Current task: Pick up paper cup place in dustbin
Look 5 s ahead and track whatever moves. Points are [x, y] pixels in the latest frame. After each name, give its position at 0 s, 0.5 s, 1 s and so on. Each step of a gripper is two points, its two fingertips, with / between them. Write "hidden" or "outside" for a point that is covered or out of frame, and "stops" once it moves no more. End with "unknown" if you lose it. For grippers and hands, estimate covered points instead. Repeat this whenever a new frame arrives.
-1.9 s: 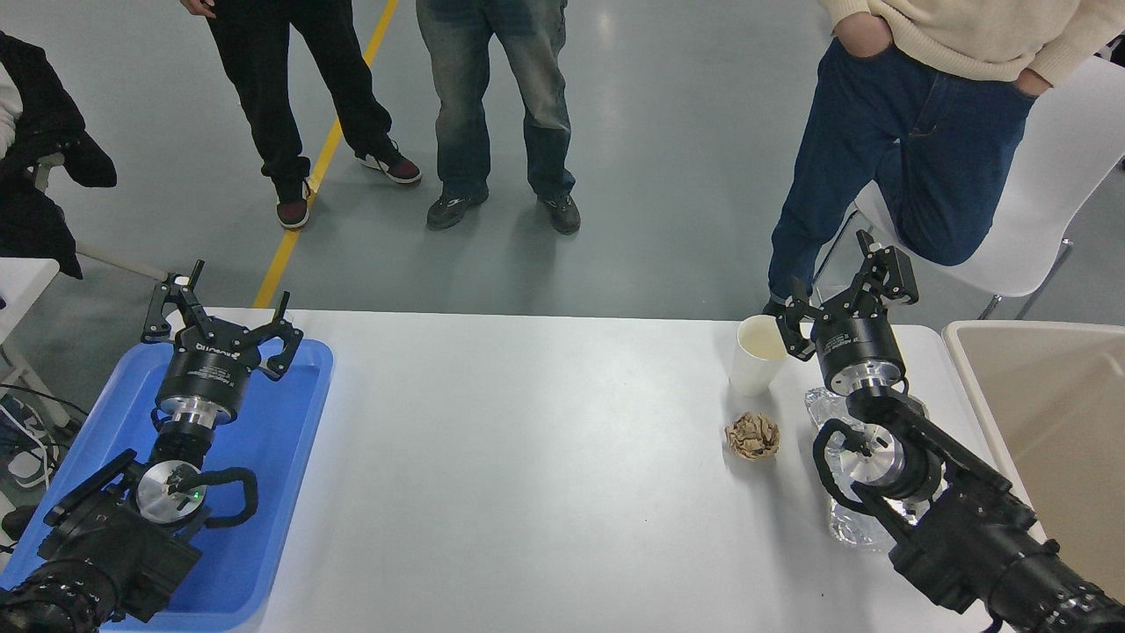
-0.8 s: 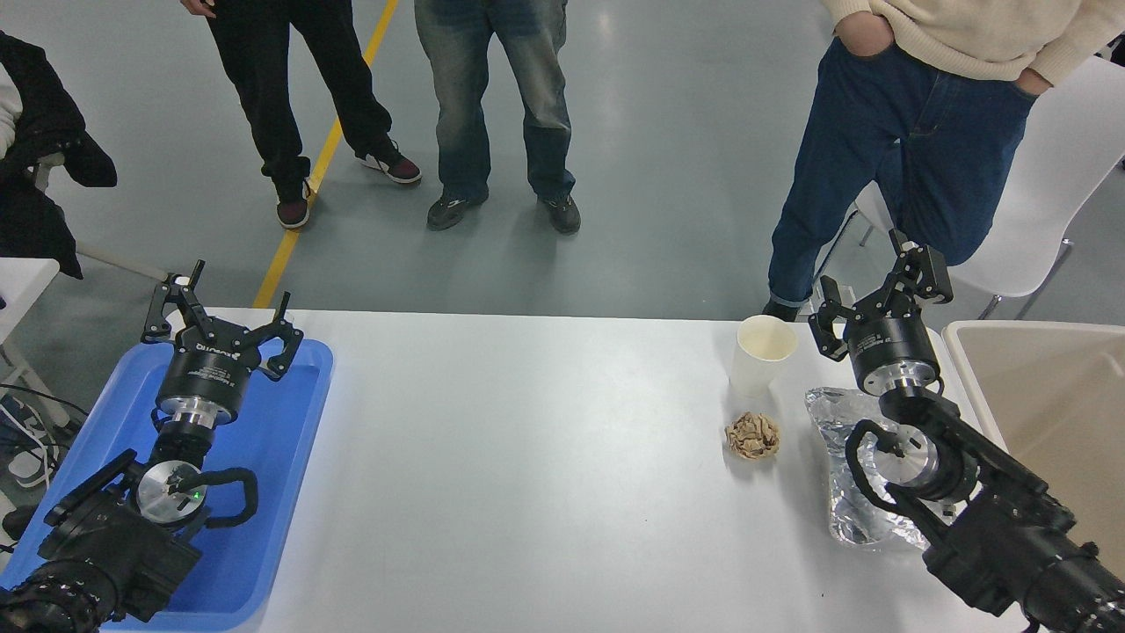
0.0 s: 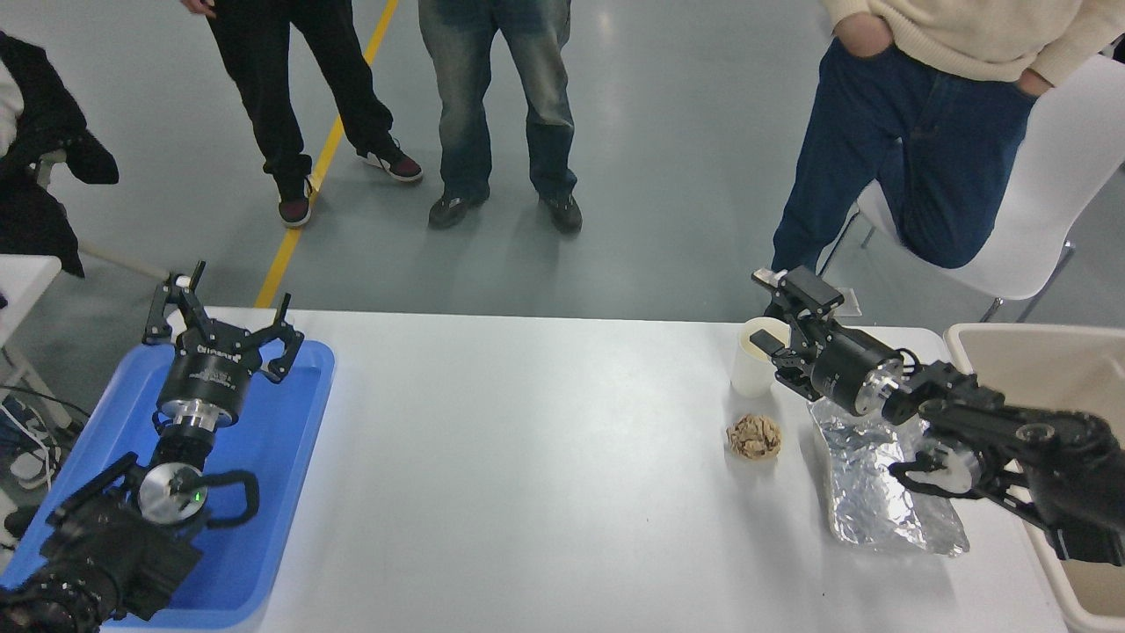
robot's right gripper: [757, 274]/[755, 331] [726, 336]/[772, 368] [726, 351]/[793, 355] [719, 258]/[798, 248] [753, 177]/[843, 160] [817, 149]/[913, 145] [788, 228]/[872, 231] [759, 270]/[828, 266] [746, 313]/[809, 309] [765, 324]/[826, 326] [770, 338]/[833, 344]

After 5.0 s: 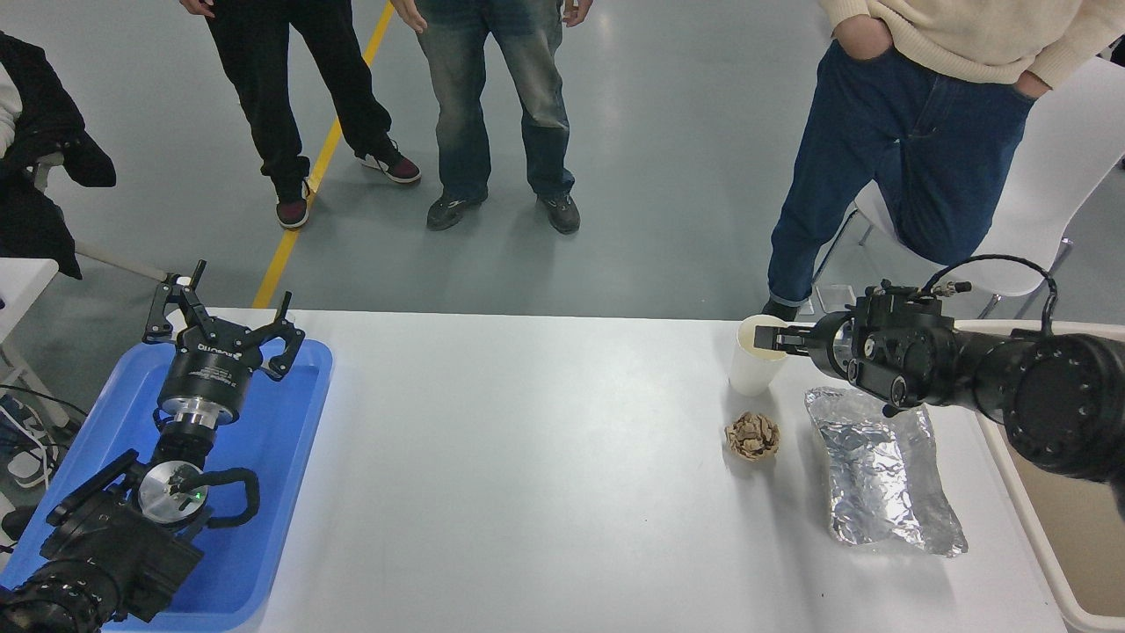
white paper cup: [759, 355] [758, 355] [754, 359] [756, 359] [784, 354] [804, 315] [822, 270] [977, 228] hidden hidden [1102, 420]
robot's right gripper: [770, 338]/[833, 344] [770, 336]/[813, 342] [789, 354]/[789, 354] [782, 356]/[782, 356] [819, 353]/[819, 353] [838, 305]/[838, 305] [865, 253]/[865, 253] [992, 224]/[992, 224] outside outside outside

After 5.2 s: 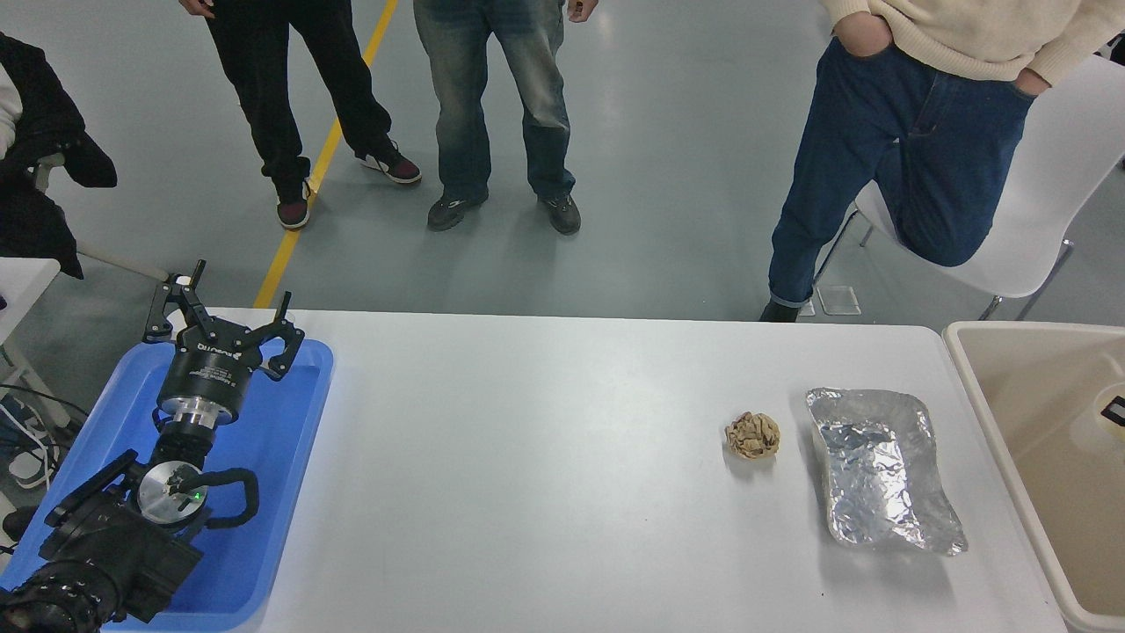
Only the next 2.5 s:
robot's right gripper: outside outside outside outside [1050, 434]/outside [971, 410]/[1071, 432]

